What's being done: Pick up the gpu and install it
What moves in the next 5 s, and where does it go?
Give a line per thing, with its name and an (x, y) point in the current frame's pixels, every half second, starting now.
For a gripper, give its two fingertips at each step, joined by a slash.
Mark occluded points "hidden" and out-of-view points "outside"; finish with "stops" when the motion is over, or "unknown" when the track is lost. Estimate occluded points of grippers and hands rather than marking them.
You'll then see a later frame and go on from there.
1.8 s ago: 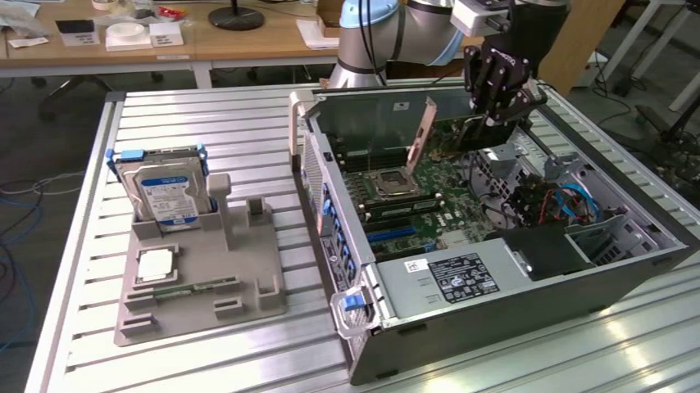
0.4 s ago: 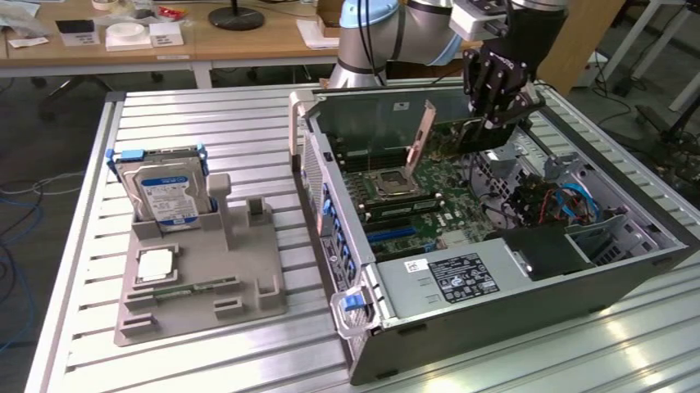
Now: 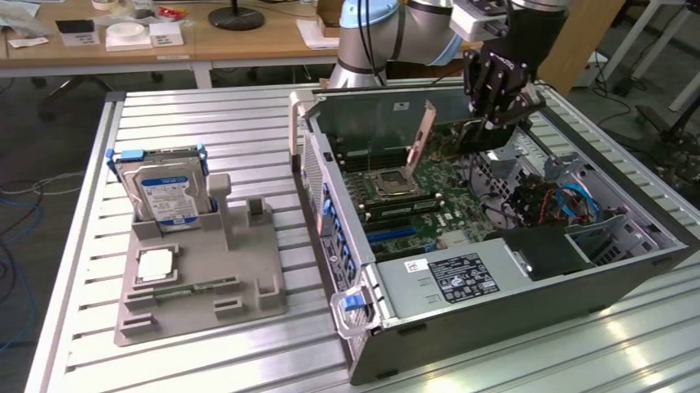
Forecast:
graphics card with metal bracket: (460, 139) (460, 140) (459, 143) (457, 146) (457, 147) (456, 148) (456, 149) (455, 149) (454, 151) stops
gripper: (473, 130)/(479, 137) (473, 131)/(479, 138) (471, 134)/(478, 141) (470, 137)/(476, 145) (468, 140)/(475, 147) (468, 140)/(474, 147) (467, 141)/(474, 148) stops

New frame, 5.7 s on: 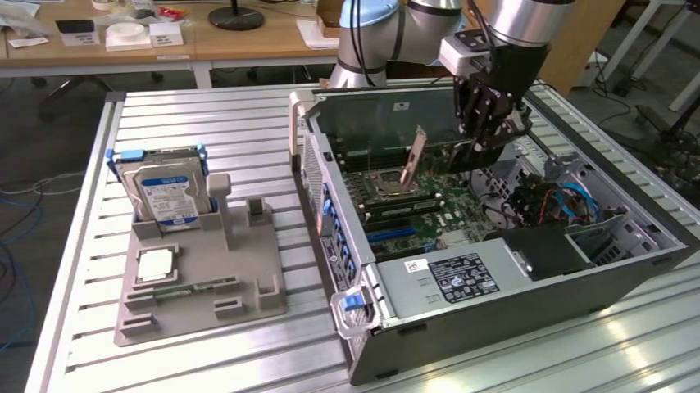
graphics card with metal bracket: (450, 159) (448, 162) (446, 164) (444, 166) (442, 168) (439, 171) (437, 172) (436, 172) (433, 173) (430, 175) (429, 177)
gripper: (463, 150)/(470, 157) (461, 153)/(467, 161) (460, 155)/(466, 163) (459, 156)/(465, 163) (458, 158)/(464, 166) (455, 162)/(461, 169) (454, 163)/(459, 171) (453, 164)/(459, 172) (450, 164)/(455, 172) (447, 165)/(452, 173) (444, 168)/(449, 176)

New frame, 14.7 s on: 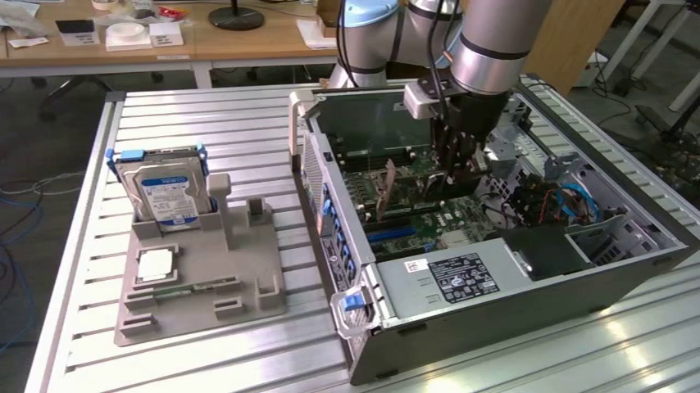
graphics card with metal bracket: (424, 190) (424, 191) (423, 193) (420, 196) (417, 198) (414, 201) (410, 204) (407, 206) (405, 207) stops
gripper: (440, 181)/(445, 189) (440, 182)/(445, 190) (438, 183)/(443, 191) (435, 185)/(440, 193) (433, 187)/(438, 196) (428, 191)/(433, 199) (424, 194)/(428, 203) (422, 195)/(426, 204) (421, 197)/(426, 205) stops

